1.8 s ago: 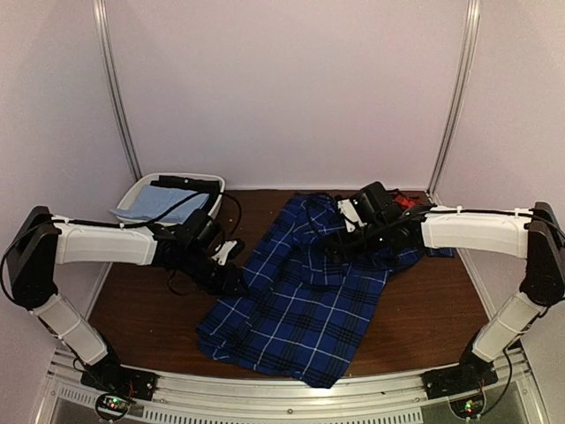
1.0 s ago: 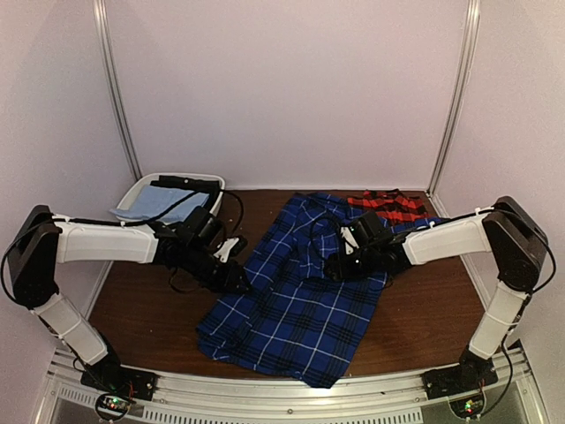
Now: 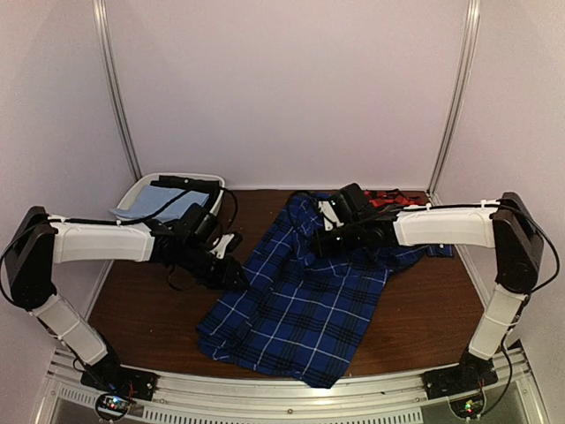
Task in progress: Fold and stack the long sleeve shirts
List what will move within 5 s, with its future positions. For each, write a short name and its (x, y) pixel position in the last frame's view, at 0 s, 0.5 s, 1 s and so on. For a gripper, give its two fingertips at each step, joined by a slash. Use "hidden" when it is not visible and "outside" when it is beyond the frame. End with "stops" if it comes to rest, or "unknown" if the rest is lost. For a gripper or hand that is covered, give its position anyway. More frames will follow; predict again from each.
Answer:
robot's left gripper: (238, 286)/(248, 286) (218, 285)/(229, 282) (217, 288)/(230, 284) (219, 289)/(231, 286) (219, 292)/(233, 290) (228, 285)/(235, 284) (232, 282)/(236, 282) (238, 288)/(238, 288) (222, 298)/(222, 298) (217, 294)/(217, 294) (226, 298)/(226, 298)
robot's right gripper: (310, 249)/(310, 249) (261, 301)/(261, 301) (255, 312)/(259, 309) (261, 293)/(271, 286) (274, 282)/(284, 277) (278, 278)/(288, 274) (277, 277)/(288, 273) (276, 276)/(286, 273) (281, 272)/(291, 268) (294, 259)/(304, 257) (301, 252)/(311, 251)

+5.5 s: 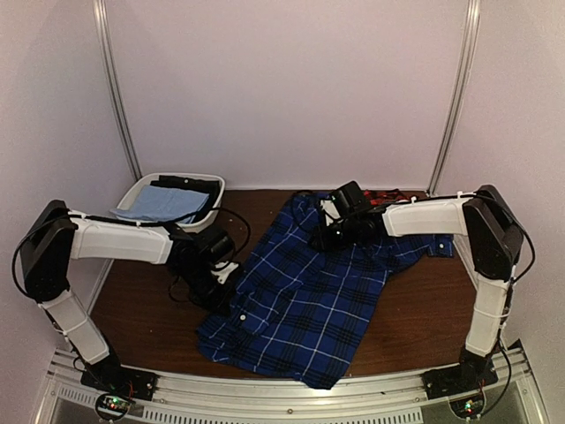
robot's left gripper: (228, 315)/(228, 315) (221, 306)/(230, 308) (222, 281)/(231, 283) (233, 276)/(243, 277) (235, 277)/(244, 278) (225, 279)/(238, 280) (233, 290)/(234, 290) (215, 314)/(215, 314) (213, 274)/(222, 273) (256, 230)/(263, 229) (262, 234)/(269, 233)
robot's right gripper: (310, 245)/(319, 244) (311, 218)/(325, 219) (316, 218)/(327, 220) (313, 220)/(319, 222) (322, 215)/(322, 215) (321, 218)/(332, 220) (314, 216)/(326, 216) (287, 230)/(299, 229) (281, 228)/(295, 225) (295, 203)/(313, 200) (323, 228)/(340, 226)

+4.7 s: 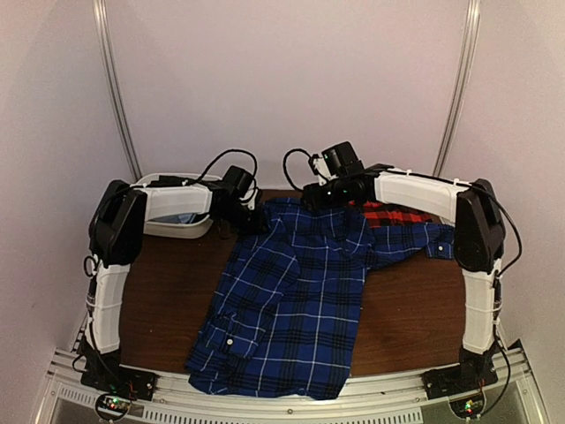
blue plaid shirt: (298, 295) (298, 294) (294, 287) (293, 285) (293, 285) (293, 285) (293, 285) (292, 286) (285, 288) (280, 290) (278, 291)
robot's left gripper: (262, 233)/(269, 232) (258, 230)/(265, 229) (253, 219)/(259, 218) (247, 215)/(254, 212) (258, 198)/(267, 196) (266, 191)/(275, 189) (266, 193)/(275, 191) (268, 192)/(277, 190) (260, 189)/(269, 186) (240, 213)/(249, 210) (236, 229)/(245, 227)
robot's right gripper: (303, 202)/(321, 200) (333, 228)/(350, 226) (400, 219)/(418, 224) (445, 244)/(460, 254) (442, 248)/(458, 259) (440, 247)/(456, 255) (441, 251)/(442, 252) (452, 225)/(452, 225) (340, 221)/(340, 221) (308, 197)/(308, 197) (286, 251)/(300, 247)

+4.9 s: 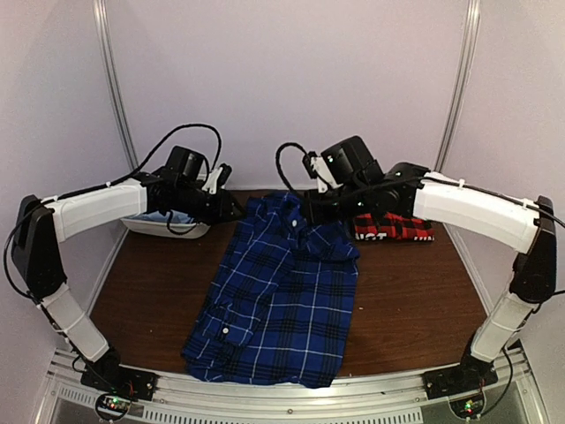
robot's left gripper: (237, 218)/(246, 216) (237, 259)/(247, 258) (240, 273)/(250, 272) (240, 272)/(250, 271) (239, 272)/(249, 272) (240, 282)/(249, 281) (235, 294)/(243, 292) (224, 284)/(234, 282) (221, 281)/(231, 278) (222, 281)/(231, 278) (222, 277)/(231, 273)
robot's right gripper: (299, 213)/(302, 213) (287, 255)/(306, 248) (291, 283)/(309, 274) (296, 289)/(306, 285) (306, 283)/(306, 283) (302, 318)/(304, 318) (313, 304)/(330, 300) (270, 328)/(298, 310) (275, 337)/(298, 321) (291, 308)/(291, 308) (268, 230)/(269, 230)

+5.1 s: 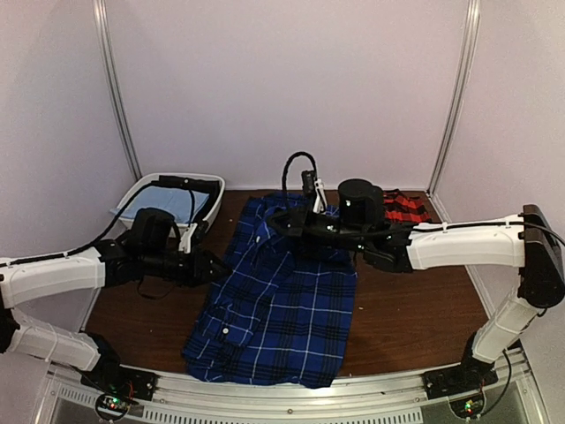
blue plaid shirt: (278, 291) (277, 291) (277, 291) (277, 291) (277, 291) (277, 291) (277, 290) (277, 285) (277, 283) (277, 283) (282, 278)
robot's left gripper: (222, 275)/(231, 271) (225, 261)/(233, 257) (215, 233)/(224, 234) (239, 229)/(257, 238) (234, 236)/(256, 247) (239, 239)/(253, 246) (254, 243)/(255, 243) (254, 183)/(255, 183) (263, 169)/(263, 169) (257, 165)/(257, 165) (259, 163)/(260, 163)
robot's right gripper: (266, 221)/(266, 221) (257, 202)/(257, 202) (249, 209)/(249, 209) (247, 223)/(248, 223) (246, 225)/(246, 225) (245, 225)/(246, 225) (272, 221)/(285, 228) (332, 246)/(353, 250) (341, 230)/(358, 236) (331, 225)/(346, 231) (343, 220)/(344, 221)

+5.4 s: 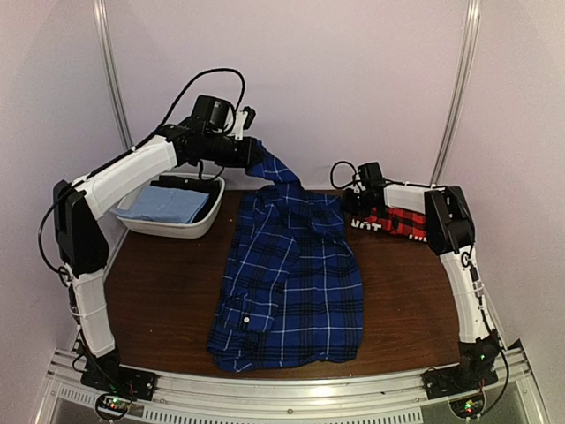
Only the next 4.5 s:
blue plaid shirt: (288, 273) (288, 272) (288, 271) (288, 270) (287, 268) (282, 265) (269, 263) (269, 264) (270, 264) (273, 280)
robot's left gripper: (261, 158)/(262, 158) (265, 154)/(266, 154) (269, 148)/(270, 148) (271, 142)/(272, 142) (274, 135)/(275, 135) (264, 117)/(265, 117) (229, 119)/(230, 119) (229, 125)/(230, 124) (239, 130)/(240, 130) (263, 204)/(264, 204)
robot's right gripper: (342, 206)/(345, 207) (347, 196)/(364, 202) (352, 264)/(373, 267) (347, 311)/(366, 313) (348, 325)/(355, 326) (332, 306)/(332, 306) (270, 306)/(278, 307) (301, 312)/(317, 310) (330, 285)/(345, 285) (325, 244)/(339, 244)

